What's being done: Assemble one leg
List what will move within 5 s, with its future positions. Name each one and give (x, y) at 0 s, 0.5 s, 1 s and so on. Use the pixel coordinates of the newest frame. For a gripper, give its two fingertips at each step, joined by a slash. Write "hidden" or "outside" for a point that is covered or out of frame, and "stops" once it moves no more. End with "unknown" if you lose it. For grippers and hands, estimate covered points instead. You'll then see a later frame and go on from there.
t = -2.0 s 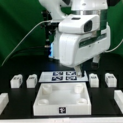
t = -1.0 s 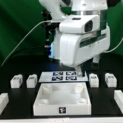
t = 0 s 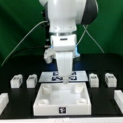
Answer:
white square tabletop: (62, 99) (62, 99) (62, 99) (62, 100) (72, 102) (84, 104) (94, 106) stops
gripper: (65, 82)/(65, 74) (62, 94)/(62, 85) (62, 92)/(62, 87) (62, 90)/(62, 89) (62, 90)/(62, 89) (77, 92)/(77, 91) (87, 95)/(87, 95) (88, 96)/(88, 95) (89, 100)/(86, 91) (89, 100)/(86, 91) (87, 96)/(85, 88)

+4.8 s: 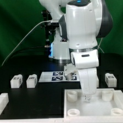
gripper: (88, 100)/(86, 91) (92, 88)/(94, 80) (107, 80)/(119, 75) (105, 80)/(122, 76) (105, 78)/(122, 75) (105, 77)/(122, 75) (106, 77)/outside (105, 79)/(122, 78) (106, 80)/(120, 79) (109, 80)/(116, 79) (109, 80)/(116, 79)

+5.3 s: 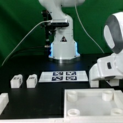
white table leg: (112, 79) (113, 75) (113, 70) (114, 66) (110, 70) (113, 78) (116, 89) (118, 93) (119, 96) (120, 96) (118, 95)
gripper: (109, 79)/(116, 79) (110, 68)/(118, 67) (111, 66)/(119, 65) (108, 62)/(118, 61) (104, 66)/(114, 65) (108, 75)/(119, 73) (110, 86)/(121, 84) (111, 92)/(122, 90) (114, 92)/outside (114, 91)/outside (112, 91)/(122, 89)

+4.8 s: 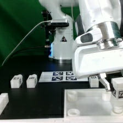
white table leg: (119, 95) (117, 96) (118, 100) stops
gripper: (113, 91)/outside (111, 92)/(121, 90) (112, 96)/(122, 94) (109, 97)/outside (105, 98)/outside (105, 98)/outside (105, 95)/outside (107, 92)/outside (107, 93)/outside (101, 98)/outside (105, 98)/outside

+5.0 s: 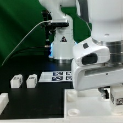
gripper: (105, 98)/outside (111, 96)/(122, 95) (115, 95)/outside (118, 94)/outside (118, 92)/outside (110, 93)/outside (103, 98)/outside (112, 97)/outside (108, 95)/(118, 99) (114, 92)/(117, 98) (111, 90)/outside

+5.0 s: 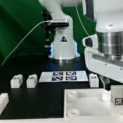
gripper: (111, 90)/outside (107, 95)/outside (111, 97)/outside (112, 96)/outside (113, 95)/(119, 100) (116, 94)/(119, 100) (110, 93)/outside (104, 101)/outside (112, 102)/outside (111, 100)/(120, 104) (115, 98)/(116, 104)

